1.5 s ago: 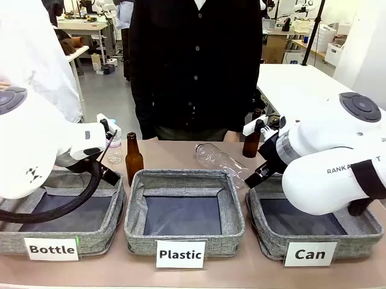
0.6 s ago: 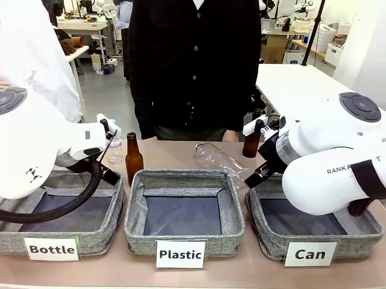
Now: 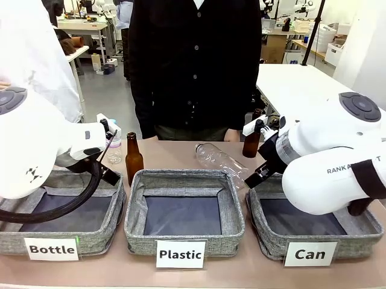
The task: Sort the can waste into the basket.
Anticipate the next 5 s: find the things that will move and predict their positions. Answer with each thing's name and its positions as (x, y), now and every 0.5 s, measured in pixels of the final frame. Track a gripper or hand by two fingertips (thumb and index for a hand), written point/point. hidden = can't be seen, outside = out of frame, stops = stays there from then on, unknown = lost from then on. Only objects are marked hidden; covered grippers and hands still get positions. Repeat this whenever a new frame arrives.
large clear plastic bottle: (223, 165) (223, 165) (223, 165) (223, 165) (223, 165) (223, 165) (224, 160) (206, 135) (196, 160) (180, 200) (177, 211)
hand on the left: (157, 140)/(151, 148) (157, 140)/(151, 148) (157, 140)/(151, 148) (157, 140)/(151, 148) (157, 140)/(151, 148) (156, 139)/(151, 147) (152, 139)/(147, 147) (150, 139)/(145, 147) (149, 139)/(144, 147) (149, 139)/(144, 147) (145, 139)/(140, 147)
hand on the right: (224, 143)/(230, 149) (223, 142)/(230, 148) (223, 142)/(229, 148) (213, 132)/(215, 138) (200, 119)/(197, 126) (208, 149)/(226, 157) (209, 154)/(226, 163) (209, 120)/(215, 142) (206, 132)/(218, 161) (202, 147)/(215, 178) (203, 135)/(207, 148)
bystander's hand: (2, 79)/(11, 84) (5, 81)/(12, 86) (9, 83)/(14, 88) stops
robot's left gripper: (115, 183)/(94, 169) (110, 170)/(93, 160) outside/(0, 148) outside outside outside outside (34, 109)/(30, 116) (39, 142)/(28, 136) (37, 145)/(23, 140) (39, 141)/(26, 135)
robot's right gripper: (265, 171)/(245, 185) (278, 165)/(257, 168) (365, 141)/(358, 117) outside outside outside stops

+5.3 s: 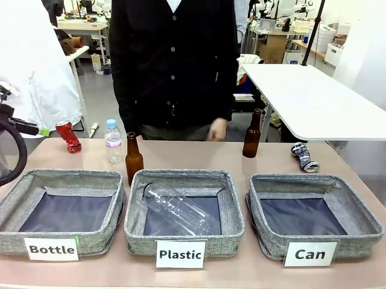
brown glass bottle: (252, 135) (252, 135) (252, 135) (252, 135) (252, 135) (252, 135) (242, 124) (217, 110) (201, 102) (186, 90) (123, 126)
crushed red can: (69, 137) (69, 137) (69, 137) (69, 137) (69, 137) (69, 137) (69, 137) (70, 136) (71, 135) (53, 124) (12, 132)
hand on the left: (142, 140)/(136, 148) outside outside outside (152, 140)/(147, 147) (157, 139)/(151, 147) (156, 139)/(151, 147) (167, 133)/(163, 140) (187, 106)/(188, 120) (190, 81)/(190, 101) (132, 112)/(114, 129)
hand on the right: (210, 138)/(215, 142) (211, 140)/(217, 144) (212, 140)/(218, 144) (218, 138)/(222, 143) (232, 134)/(243, 143) (242, 135)/(261, 144) (231, 126)/(238, 134) (210, 103)/(204, 116) (199, 91)/(191, 109) (206, 109)/(199, 117) (223, 136)/(225, 141)
robot's left gripper: (47, 133)/(37, 126) (52, 142)/(45, 134) (60, 146)/(55, 139) (68, 144)/(64, 136) (72, 141)/(68, 134) (75, 139)/(72, 132) (78, 138)/(77, 134) (77, 137)/(77, 136) (78, 137)/(77, 135) (63, 126)/(63, 124) (9, 135)/(16, 132)

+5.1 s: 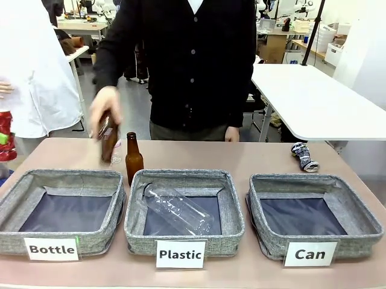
brown glass bottle: (109, 135) (81, 193) (76, 205) (73, 206) (63, 210) (52, 214) (46, 216) stops
small plastic bottle with blue cap: (113, 142) (113, 142) (113, 142) (113, 142) (113, 142) (113, 142) (113, 142) (113, 142) hidden hidden (175, 136)
crushed red can: (3, 135) hidden hidden hidden (7, 116) (33, 151) (34, 162) (43, 155) (125, 149) (205, 160) (281, 175)
hand on the left: (118, 121)/(96, 137) (89, 180)/(68, 197) (110, 99)/(107, 110) outside outside outside (142, 138)/(136, 146) (151, 129)/(147, 134) outside outside (175, 128)/(169, 146)
hand on the right: (226, 141)/(231, 146) (224, 140)/(228, 145) (216, 140)/(222, 145) (208, 140)/(214, 146) (208, 140)/(213, 146) (209, 140)/(215, 146) (210, 140)/(215, 146) (216, 141)/(221, 146) stops
robot's left gripper: (5, 140)/(12, 136) outside outside outside (13, 119)/(22, 118) (40, 165)/(46, 159) (40, 170)/(46, 164) (47, 164)/(52, 158) (127, 158)/(129, 148) (252, 171)/(251, 161) (291, 198)/(291, 189)

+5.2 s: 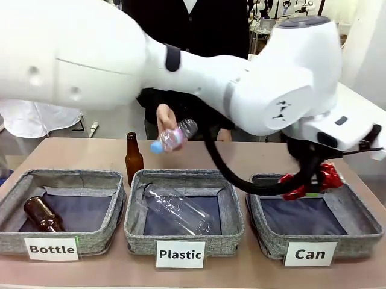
brown glass bottle: (134, 161) (134, 161) (134, 161) (134, 161) (134, 161) (134, 161) (134, 161) (134, 161) (134, 161) (134, 161) (151, 135)
small plastic bottle with blue cap: (175, 136) (217, 202) (207, 206) stops
crushed red can: (311, 181) (320, 182) (308, 208) (306, 225) stops
hand on the left: (175, 128)/(169, 146) (204, 157)/(186, 179) (184, 125)/(183, 141) (154, 132)/(152, 139) outside outside outside outside (152, 131)/(150, 138) (146, 154)/(127, 158) (159, 131)/(152, 147)
hand on the right: (217, 141)/(223, 146) (221, 140)/(226, 146) (217, 140)/(223, 146) (210, 140)/(216, 145) (207, 140)/(212, 146) (206, 141)/(211, 146) (206, 141)/(212, 147) (212, 141)/(217, 147) (218, 141)/(223, 147) stops
robot's left gripper: (312, 197)/(311, 188) (321, 199)/(320, 190) (323, 204)/(320, 180) (325, 202)/(320, 174) (298, 171)/(290, 147) (163, 111)/(155, 100) outside outside outside stops
robot's right gripper: outside outside outside outside outside outside outside outside outside outside (376, 137)/(356, 117)

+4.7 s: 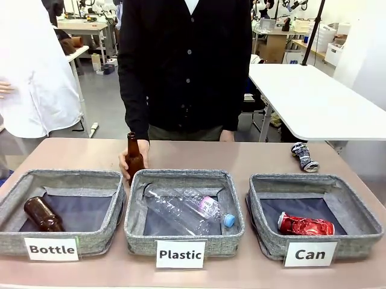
brown glass bottle: (134, 161) (162, 118) (137, 131) (110, 154) (81, 204) (76, 207) (72, 210) stops
crushed black patterned can: (305, 158) (305, 158) (305, 158) (305, 158) (305, 158) (305, 158) (306, 158) (307, 156) (310, 150) (312, 144) (325, 145)
hand on the left: (147, 167)/(128, 170) (168, 107)/(169, 131) (142, 118)/(134, 140) (116, 140)/(98, 160) (96, 190)/(72, 203) (114, 170)/(97, 181) (132, 150)/(122, 159) (142, 138)/(136, 146) outside outside outside
hand on the right: (220, 141)/(226, 147) (220, 141)/(225, 148) (220, 141)/(226, 147) (221, 141)/(226, 147) (221, 141)/(227, 145) (217, 141)/(222, 145) (212, 140)/(218, 146) (210, 140)/(215, 146) (209, 141)/(215, 146) (209, 141)/(214, 146) (214, 142)/(219, 147)
robot's left gripper: outside outside outside outside outside outside outside outside (4, 204)/(2, 212) (0, 202)/outside outside
robot's right gripper: outside (356, 139)/(332, 125) (341, 149)/(316, 140) (336, 151)/(311, 144) (321, 154)/(296, 151) (317, 160)/(292, 157) (309, 165)/(296, 164) (307, 167)/(297, 165) (302, 166)/(302, 166) (303, 162)/(303, 162) (315, 153)/(315, 153)

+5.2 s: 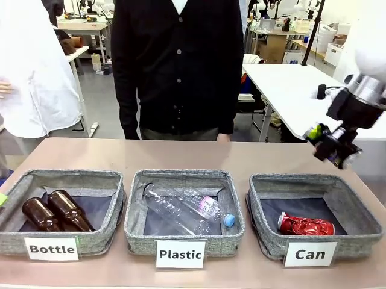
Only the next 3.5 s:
crushed red can: (306, 225) (306, 225) (305, 222) (303, 217) stops
crushed black patterned can: (332, 146) (337, 177) (332, 201) (319, 221) (313, 229) stops
hand on the right: (217, 142)/(223, 148) (224, 143)/(229, 149) stops
robot's right gripper: (320, 170)/(320, 170) (336, 215)/(336, 215) (336, 209)/(339, 215) (334, 199)/(339, 214) (327, 183)/(327, 186) (343, 163)/(350, 135) (363, 144)/(383, 110) (358, 150)/(374, 116)

